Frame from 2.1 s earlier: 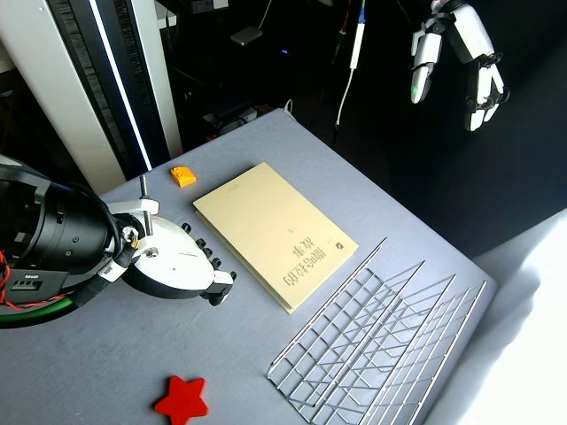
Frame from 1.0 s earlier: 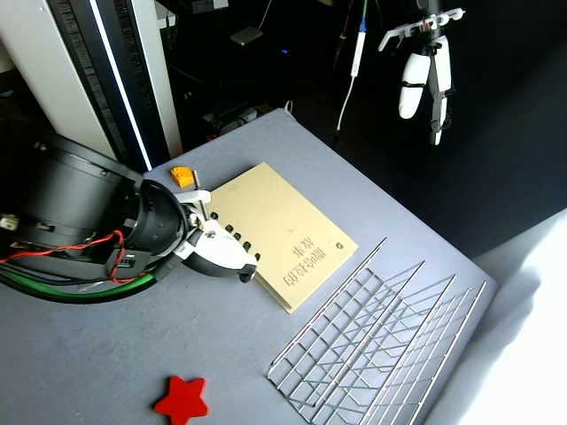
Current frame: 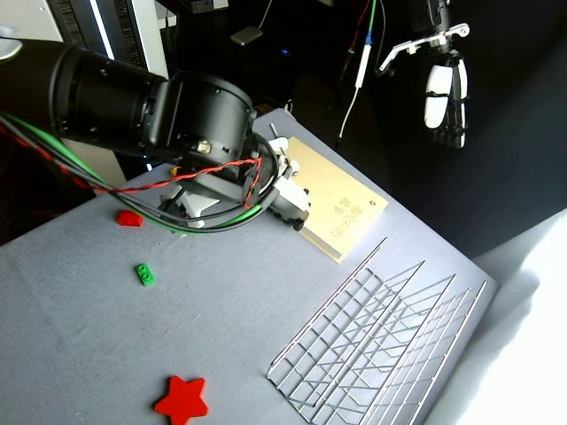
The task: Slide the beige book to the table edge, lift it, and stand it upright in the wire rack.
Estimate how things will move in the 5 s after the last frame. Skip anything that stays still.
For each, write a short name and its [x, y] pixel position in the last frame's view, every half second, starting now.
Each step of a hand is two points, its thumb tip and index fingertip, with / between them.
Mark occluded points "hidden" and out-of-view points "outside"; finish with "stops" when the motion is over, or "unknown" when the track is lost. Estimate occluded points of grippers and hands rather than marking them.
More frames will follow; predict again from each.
beige book: [316, 195] [327, 184] [337, 175] [342, 172] [344, 171] [344, 171] [345, 170] stops
left robot hand: [263, 164]/[286, 169] [277, 151]/[299, 157] [290, 136]/[311, 143] [295, 130]/[316, 136] [294, 133]/[316, 140] [291, 145]/[313, 151] [301, 141]/[322, 148] [304, 135]/[325, 142] [272, 155]/[296, 162] [218, 190]/[249, 198] [211, 185]/[256, 202]
right robot hand: [432, 127]/[460, 147] [429, 131]/[449, 150] [427, 138]/[448, 159] [417, 141]/[439, 161] [421, 145]/[438, 164] [423, 150]/[442, 172] [423, 152]/[443, 173] [424, 152]/[444, 174] [418, 153]/[437, 174] [408, 155]/[425, 174] [397, 156]/[418, 175]

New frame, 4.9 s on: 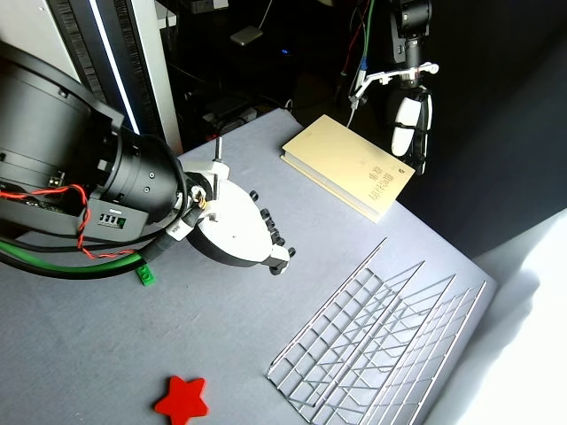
beige book: [348, 167] [348, 167] [348, 167] [348, 167] [348, 167] [345, 168] [344, 168] [367, 167] [396, 165] [428, 160] [473, 146]
left robot hand: [214, 184]/[255, 195] [202, 191]/[260, 232] [197, 195]/[256, 246] [192, 196]/[254, 247] [186, 202]/[248, 255] [183, 203]/[245, 255] [182, 203]/[245, 255] [173, 218]/[233, 275] [162, 238]/[218, 301] [158, 250]/[207, 320] [166, 242]/[205, 315]
right robot hand: [399, 155]/[420, 174] [389, 161]/[412, 179] [390, 164]/[413, 181] [385, 166]/[407, 182] [377, 169]/[400, 180] [371, 170]/[394, 178] [373, 169]/[396, 177] [394, 161]/[420, 169] [419, 152]/[450, 160] [444, 139]/[481, 149] [480, 104]/[518, 127]

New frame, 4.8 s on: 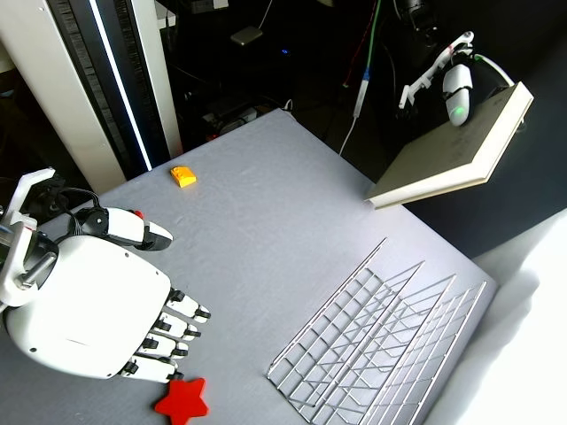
beige book: [455, 151] [502, 139] [518, 138] [484, 147] [423, 155] [400, 174] [404, 199] [410, 223] [396, 245] [384, 260] [379, 265]
left robot hand: [171, 241]/[209, 316] [159, 245]/[199, 314] [154, 245]/[196, 311] [159, 238]/[203, 305] [165, 232]/[211, 297] [167, 230]/[213, 293] [166, 230]/[211, 292] stops
right robot hand: [458, 123]/[502, 138] [512, 75]/[543, 110] [531, 53]/[559, 101] [490, 81]/[528, 120] [443, 87]/[485, 112] [422, 113]/[465, 133] [425, 141]/[467, 162] [430, 168]/[471, 188] [405, 201]/[450, 215] [386, 226]/[433, 236] [380, 233]/[428, 245]

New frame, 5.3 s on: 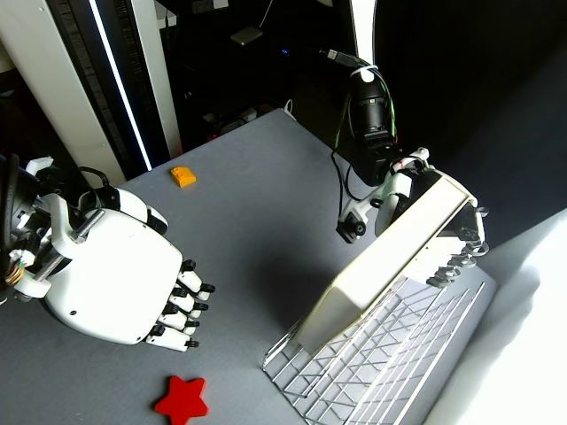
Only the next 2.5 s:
left robot hand: [166, 228]/[214, 289] [162, 229]/[209, 290] [158, 231]/[204, 290] [162, 222]/[208, 280] [176, 197]/[221, 254] [184, 182]/[229, 239]
right robot hand: [382, 233]/[431, 246] [409, 211]/[489, 267] [431, 177]/[527, 249] [445, 158]/[535, 214] [432, 144]/[507, 187] [423, 135]/[490, 171]

